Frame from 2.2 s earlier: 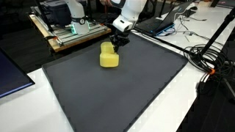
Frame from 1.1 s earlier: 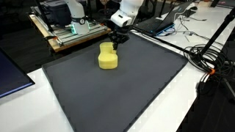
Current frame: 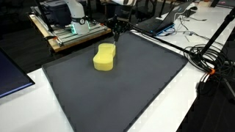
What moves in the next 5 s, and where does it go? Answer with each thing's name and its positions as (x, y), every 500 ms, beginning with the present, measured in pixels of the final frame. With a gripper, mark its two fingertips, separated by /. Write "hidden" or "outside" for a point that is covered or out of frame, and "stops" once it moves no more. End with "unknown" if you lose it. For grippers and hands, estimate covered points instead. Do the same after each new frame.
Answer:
thin pale stick: (114, 45) (118, 41) (120, 40) (120, 43) (121, 46) (123, 51) (123, 56) (122, 58) (122, 59) (119, 56) (114, 52)
gripper: (114, 38)/(116, 39) (120, 34)/(121, 35) (122, 34)/(124, 34) (123, 37)/(124, 38) (125, 41)/(126, 42) (127, 45)/(128, 45) (127, 50)/(128, 50) (124, 54)/(125, 54) (121, 55)/(123, 55) (120, 50)/(122, 50) (111, 45)/(113, 45)

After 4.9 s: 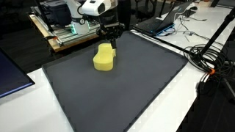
thin pale stick: (115, 52) (108, 50) (98, 47) (94, 45) (92, 46) (89, 46) (87, 41) (85, 36) (89, 30) (93, 24) (101, 21)
gripper: (112, 45)/(114, 45) (103, 44)/(105, 43) (92, 42)/(94, 41) (87, 40)/(89, 39) (86, 40)/(88, 39) (80, 45)/(81, 44) (73, 41)/(74, 41) (77, 29)/(78, 28) (85, 21)/(87, 20) (89, 17)/(91, 16) (98, 14)/(100, 14)

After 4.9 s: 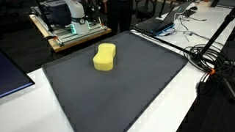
thin pale stick: (100, 22) (109, 18) (114, 22) (117, 28) (117, 36) (116, 46) (115, 55) (108, 59) (99, 61) (91, 62) (92, 43)
gripper: (96, 15)/(98, 14) (107, 10)/(109, 10) (118, 8)/(120, 8) (119, 17)/(121, 17) (118, 28)/(121, 29) (120, 37)/(123, 37) (115, 47)/(118, 47) (103, 57)/(106, 56) (90, 62)/(93, 61) (83, 55)/(86, 54) (85, 34)/(88, 33)

